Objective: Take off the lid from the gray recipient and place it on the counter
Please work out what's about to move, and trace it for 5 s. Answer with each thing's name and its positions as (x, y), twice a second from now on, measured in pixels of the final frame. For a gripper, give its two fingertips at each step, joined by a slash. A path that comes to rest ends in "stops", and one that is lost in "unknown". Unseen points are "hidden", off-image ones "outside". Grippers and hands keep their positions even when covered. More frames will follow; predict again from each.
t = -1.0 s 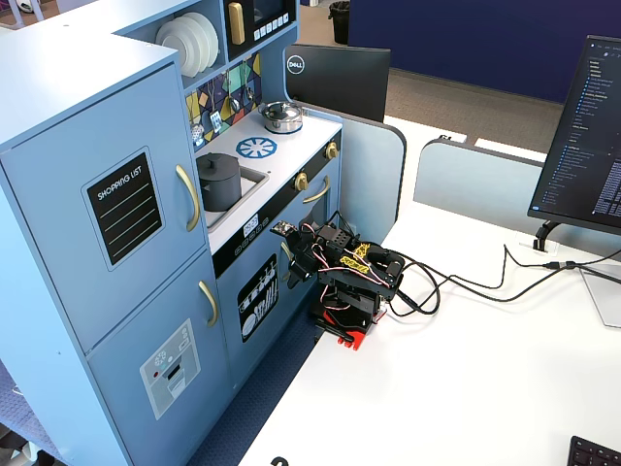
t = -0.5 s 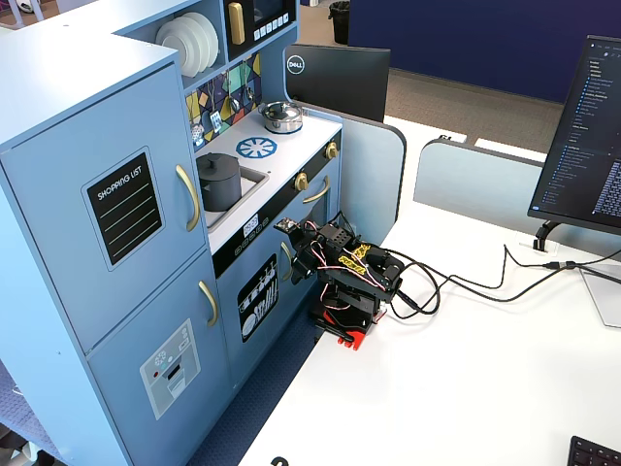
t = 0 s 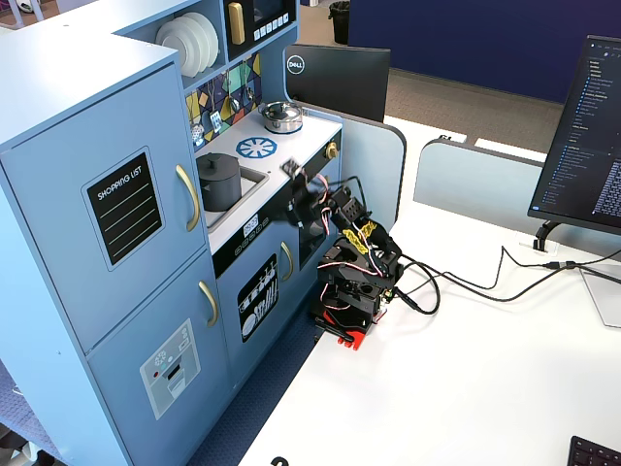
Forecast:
gray round lid: (216, 166) (216, 166) (216, 166) (220, 164) (241, 154) (262, 145) (272, 147) (272, 155) stops
black robot gripper: (267, 221)/(270, 218) (244, 202)/(249, 196) (222, 183)/(228, 173) (208, 166)/(216, 154) (232, 155)/(238, 146) (255, 143)/(261, 138) (266, 145)/(273, 141) (265, 155)/(275, 149) (265, 174)/(275, 169) (266, 201)/(273, 196) (267, 234)/(271, 230)

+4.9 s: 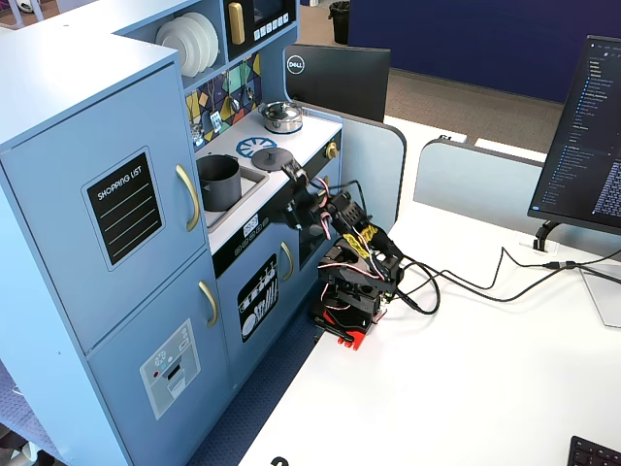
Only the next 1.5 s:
black robot gripper: (267, 222)/(271, 218) (270, 279)/(272, 275) (289, 288)/(291, 285) (289, 288)/(291, 285)

